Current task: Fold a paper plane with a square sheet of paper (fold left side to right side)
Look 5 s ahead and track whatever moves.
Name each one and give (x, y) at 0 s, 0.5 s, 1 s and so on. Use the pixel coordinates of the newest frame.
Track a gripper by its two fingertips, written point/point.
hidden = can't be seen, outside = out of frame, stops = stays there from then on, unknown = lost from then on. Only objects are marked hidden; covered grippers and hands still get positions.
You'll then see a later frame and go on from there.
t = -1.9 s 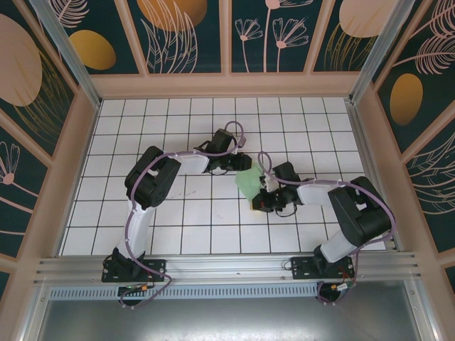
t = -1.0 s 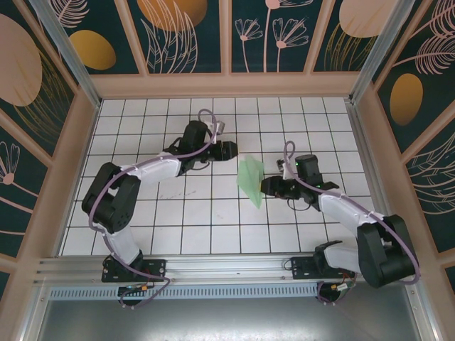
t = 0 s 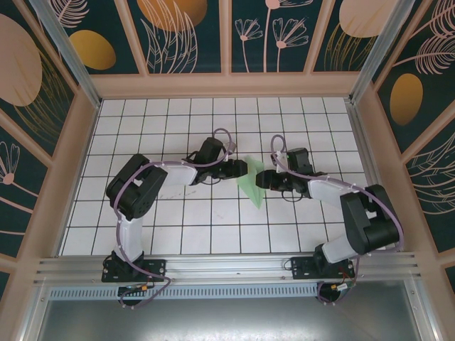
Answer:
green folded paper: (252, 179) (251, 171) (245, 163) (240, 158) (240, 155) (240, 155) (240, 155) (241, 155) (242, 155) (243, 154) (245, 151)
robot's left gripper: (240, 172)/(248, 170) (229, 158)/(239, 156) (233, 144)/(240, 143) (241, 145)/(245, 145) (242, 144)/(244, 144) (243, 144)/(244, 144) (244, 145)/(245, 146) (244, 146)/(245, 147) (244, 149)/(244, 149) (243, 145)/(243, 145) (244, 140)/(244, 140)
robot's right gripper: (255, 181)/(263, 182) (257, 176)/(257, 176) (256, 160)/(256, 160) (251, 162)/(251, 162) (251, 161)/(251, 161) (254, 160)/(254, 160) (254, 162)/(254, 162) (254, 163)/(254, 163) (256, 164)/(256, 164) (270, 157)/(277, 154) (258, 175)/(262, 171)

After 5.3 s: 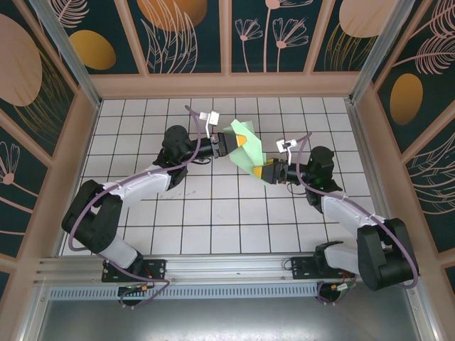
green folded paper: (247, 149) (244, 148) (246, 143) (246, 134) (245, 152) (244, 166) (242, 171) stops
robot's left gripper: (245, 139)/(245, 139) (245, 139)/(245, 139) (243, 143)/(245, 143) (202, 130)/(211, 132) (168, 134)/(179, 134) (167, 136)/(179, 135) (183, 147)/(196, 145) (225, 181)/(237, 176) (237, 186)/(248, 181) (241, 185)/(247, 182) (243, 182)/(243, 182)
robot's right gripper: (253, 169)/(255, 166) (257, 163)/(257, 162) (258, 164)/(258, 163) (255, 149)/(256, 149) (254, 155)/(254, 154) (242, 187)/(246, 179) (232, 183)/(248, 172) (276, 160)/(296, 162) (283, 160)/(303, 164) (284, 165)/(305, 169) (273, 167)/(290, 170)

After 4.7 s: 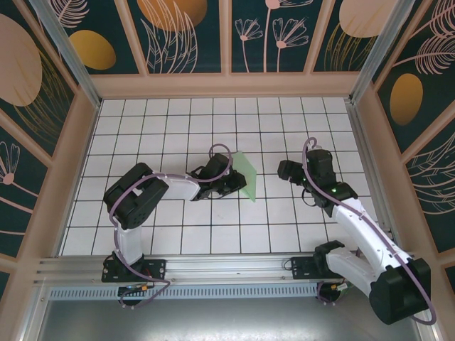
green folded paper: (242, 175) (242, 174) (246, 183) (247, 188) (248, 189) (244, 187) (241, 185) (240, 184) stops
robot's left gripper: (243, 184)/(245, 183) (239, 183)/(240, 183) (239, 194)/(239, 194) (239, 199)/(239, 199) (233, 194)/(239, 196) (230, 182)/(238, 186) (235, 195)/(246, 202) (235, 194)/(248, 205) (232, 196)/(239, 202) (236, 199)/(238, 200) (238, 193)/(238, 193)
robot's right gripper: (284, 165)/(304, 170) (268, 167)/(279, 170) (254, 172)/(259, 174) (253, 174)/(255, 175) (259, 176)/(259, 176) (253, 172)/(253, 172) (249, 173)/(249, 173) (248, 173)/(249, 173) (248, 173)/(248, 173) (248, 173)/(249, 173) (261, 151)/(271, 155)

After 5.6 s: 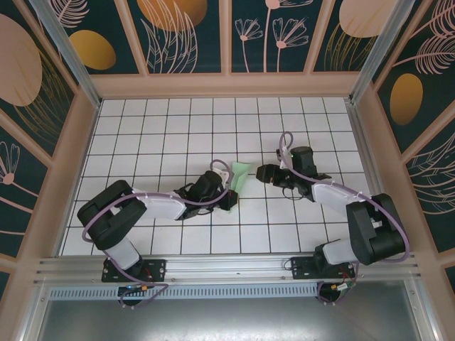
robot's right gripper: (256, 173)/(266, 176) (246, 180)/(256, 182) (245, 179)/(255, 182) (245, 177)/(252, 180) (239, 175)/(245, 178) (239, 176)/(245, 179) (238, 176)/(245, 179) (237, 171)/(246, 174) (245, 168)/(251, 170) (240, 174)/(242, 175) (239, 175)/(240, 175)

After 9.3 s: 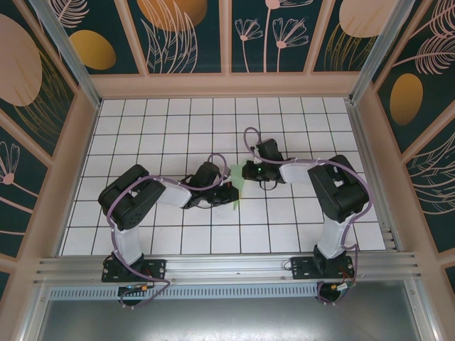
robot's left gripper: (239, 198)/(239, 198) (239, 198)/(239, 198) (239, 198)/(239, 198) (239, 198)/(239, 197) (239, 197)/(239, 197) (235, 193)/(238, 193) (237, 201)/(239, 201) (236, 201)/(239, 201) (237, 203)/(239, 202) (238, 206)/(240, 205) (236, 214)/(238, 214)
robot's right gripper: (244, 173)/(244, 173) (247, 165)/(248, 165) (251, 157)/(251, 157) (249, 158)/(249, 158) (240, 176)/(241, 176) stops

